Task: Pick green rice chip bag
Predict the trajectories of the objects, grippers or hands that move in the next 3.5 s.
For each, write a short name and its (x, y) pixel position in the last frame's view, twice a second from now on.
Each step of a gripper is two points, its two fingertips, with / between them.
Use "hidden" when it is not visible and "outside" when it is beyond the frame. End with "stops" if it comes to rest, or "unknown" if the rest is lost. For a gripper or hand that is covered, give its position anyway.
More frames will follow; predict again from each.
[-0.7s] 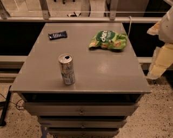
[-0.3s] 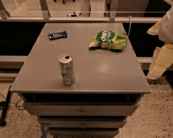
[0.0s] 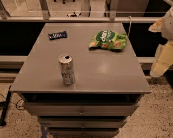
green rice chip bag: (108, 40) (108, 40) (108, 40) (108, 40) (108, 40) (107, 39) (106, 38) (108, 35)
robot gripper: (152, 75)/(149, 30) (151, 58)/(148, 17) (141, 46)/(141, 11) (129, 50)/(134, 21) (121, 50)/(127, 26) (115, 48)/(121, 29) (109, 46)/(115, 32) (112, 39)/(116, 29)

